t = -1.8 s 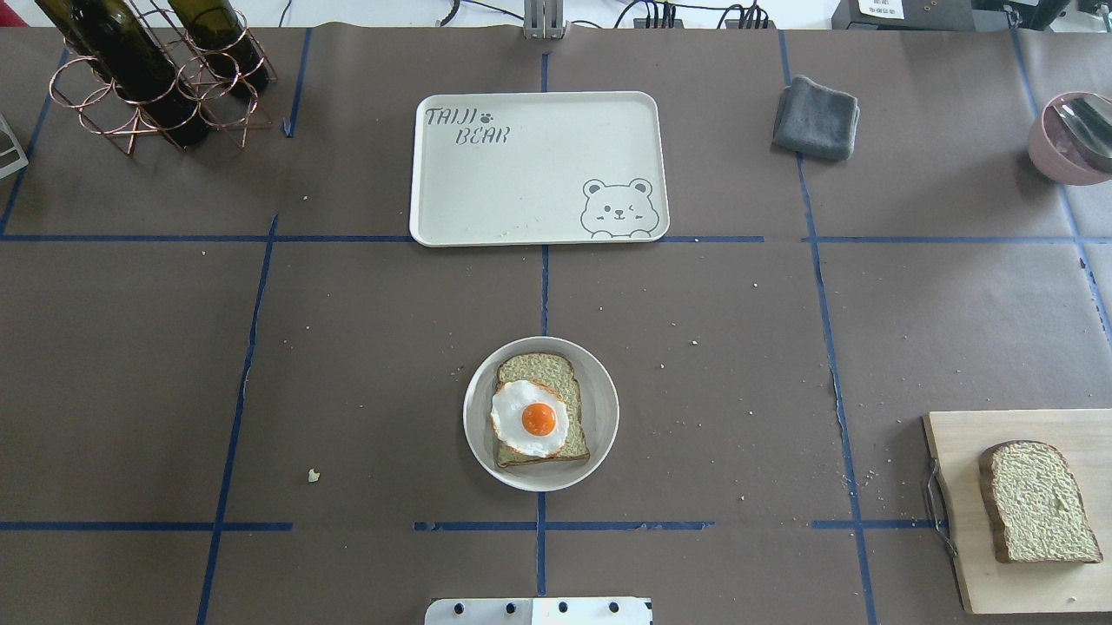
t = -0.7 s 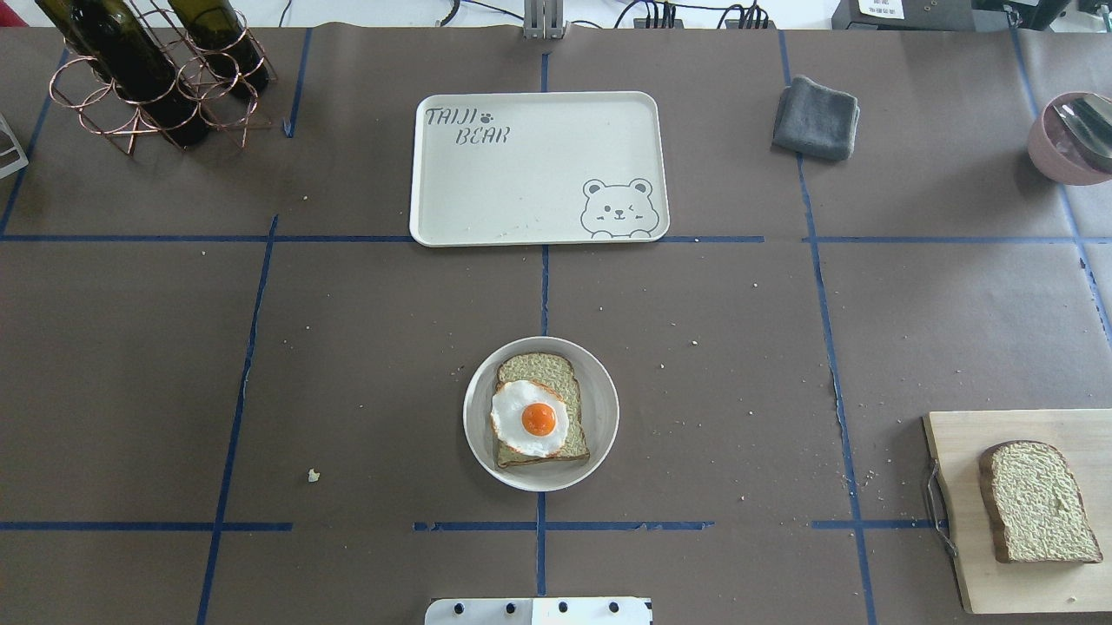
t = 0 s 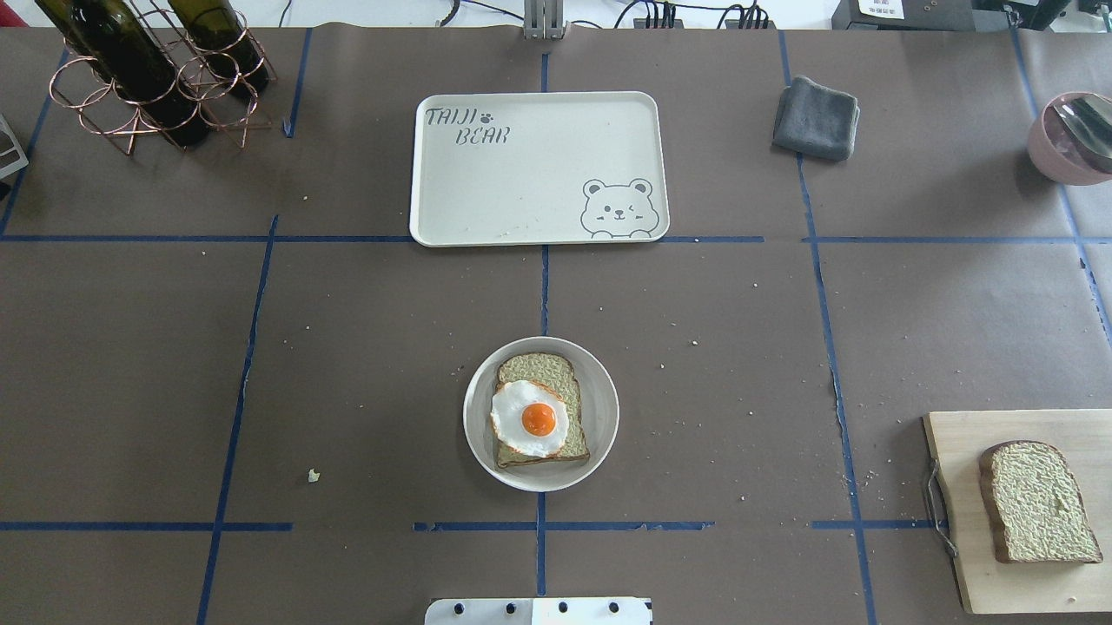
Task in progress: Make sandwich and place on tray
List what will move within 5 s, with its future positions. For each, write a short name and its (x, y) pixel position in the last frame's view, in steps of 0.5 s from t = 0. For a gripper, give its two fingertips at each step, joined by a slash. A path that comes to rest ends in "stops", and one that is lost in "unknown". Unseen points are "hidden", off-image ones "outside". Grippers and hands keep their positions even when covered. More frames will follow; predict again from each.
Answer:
robot's left gripper: outside (84, 170)/(141, 191) (186, 209)/(245, 217) (208, 222)/(267, 226) stops
robot's right gripper: outside outside (1073, 382)/outside (1045, 462)/(1109, 465) (1056, 500)/outside (1053, 502)/(1103, 503) (1049, 503)/(1093, 503) (1050, 506)/(1093, 506) (1053, 506)/(1090, 506) (1061, 505)/(1074, 505) (1059, 504)/(1070, 504)

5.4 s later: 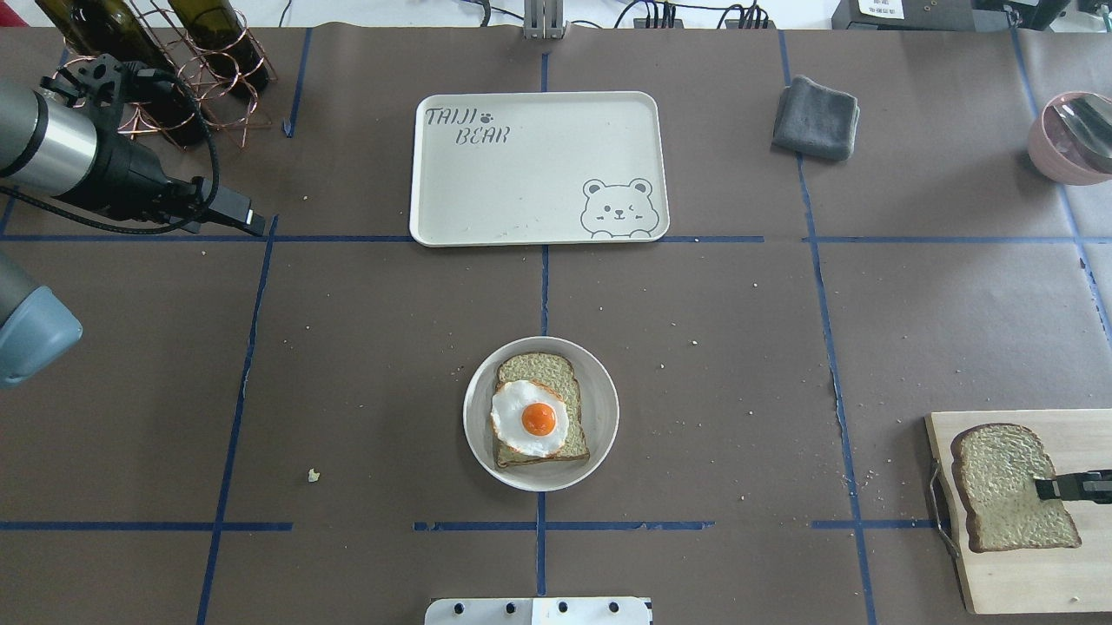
bread slice: (1013, 488) (969, 422) (849, 353) (688, 334) (624, 356) (570, 382) (536, 399) stops
robot's left gripper: (202, 225)/(260, 228) (202, 225)/(261, 229) (203, 226)/(263, 228) (204, 227)/(263, 228) (203, 228)/(262, 229) (202, 229)/(261, 230) (211, 226)/(269, 227) (290, 250)/(351, 246) (396, 355)/(454, 348) (434, 402)/(473, 398) (450, 419)/(479, 416)
robot's right gripper: (1044, 488)/(1054, 488) (1010, 430)/(1014, 431) (879, 337)/(884, 338) (676, 343)/(682, 344) (582, 381)/(588, 381) (567, 396)/(572, 396) (563, 392)/(585, 394) (587, 321)/(654, 334) (683, 269)/(752, 273) (708, 264)/(777, 266) (709, 264)/(777, 266)

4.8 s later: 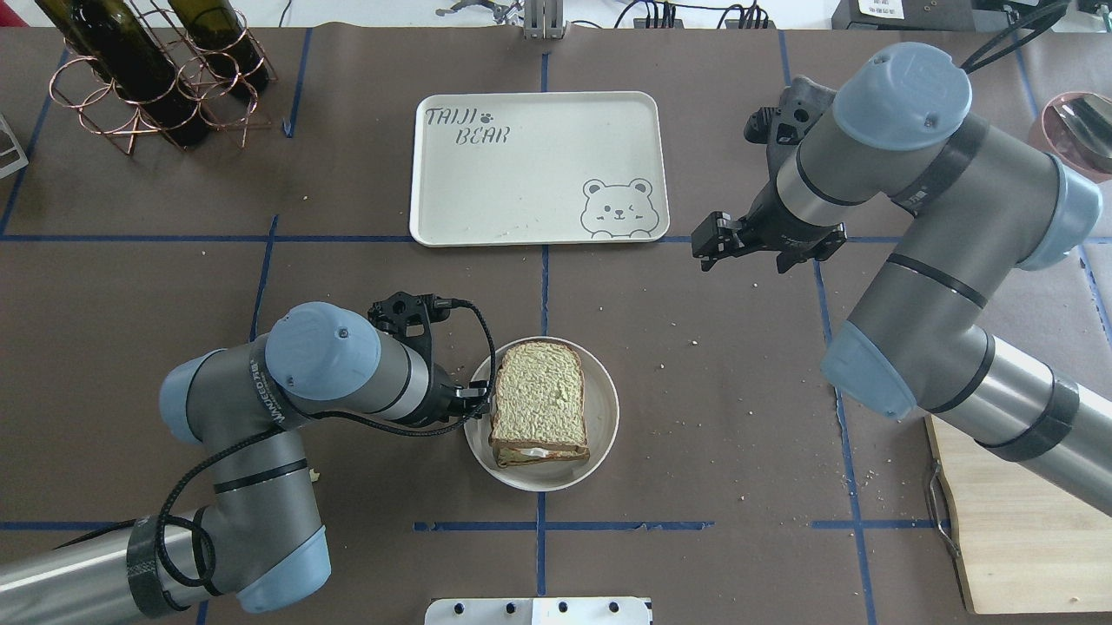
bread slice: (539, 396) (539, 396) (541, 396) (555, 388) (566, 345) (564, 243) (545, 185) (526, 127) (532, 139) stops
round white plate: (540, 413) (541, 413) (542, 413) (554, 406) (564, 364) (566, 265) (547, 205) (529, 145) (533, 156) stops
bread slice: (540, 410) (541, 410) (542, 410) (555, 403) (566, 363) (568, 267) (550, 209) (532, 150) (537, 161) stops
fried egg: (530, 418) (530, 418) (532, 418) (545, 411) (556, 369) (558, 270) (543, 210) (527, 150) (530, 160) stops
robot's left gripper: (445, 414)/(478, 411) (457, 421)/(483, 419) (472, 422)/(475, 422) (485, 412)/(488, 411) (494, 373)/(497, 372) (500, 282)/(503, 280) (483, 207)/(485, 205) (485, 190)/(487, 188) (459, 222)/(484, 198) (365, 201)/(425, 177) (217, 140)/(290, 144)
robot's right gripper: (708, 264)/(777, 266) (708, 263)/(777, 265) (707, 262)/(776, 264) (711, 257)/(780, 260) (732, 254)/(801, 256) (829, 242)/(899, 237) (955, 209)/(1022, 198) (1013, 197)/(1079, 183) (1018, 195)/(1084, 182) (1038, 222)/(1105, 210) (1055, 227)/outside

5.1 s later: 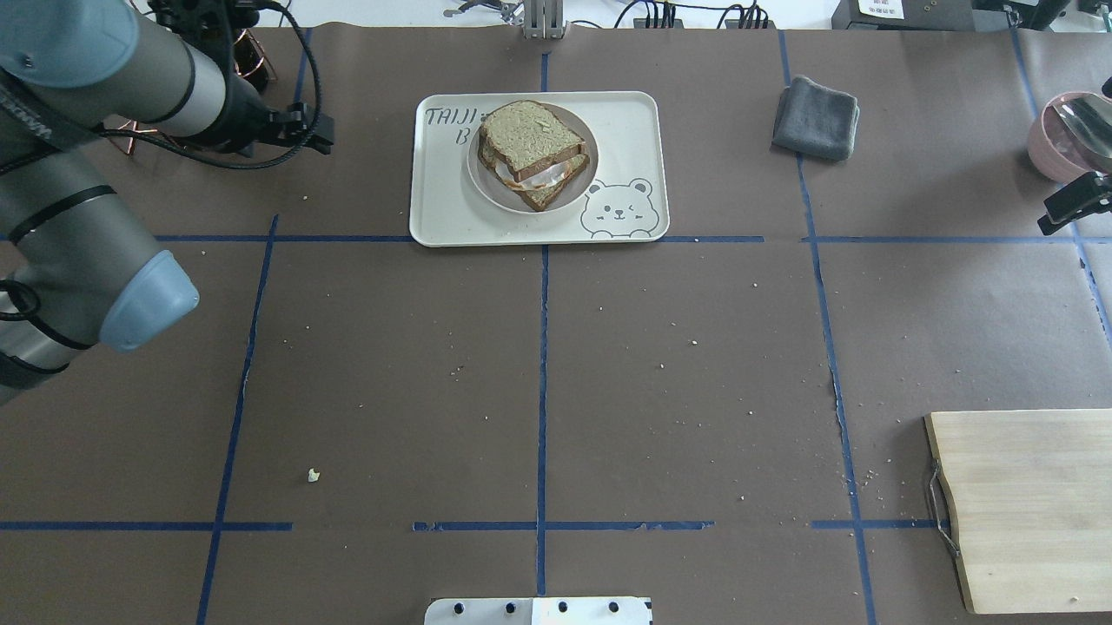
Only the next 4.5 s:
robot's left gripper: (192, 134)/(265, 141) outside/(22, 134) outside outside outside outside stops
robot's right gripper: (1062, 225)/outside outside outside outside outside outside outside outside stops

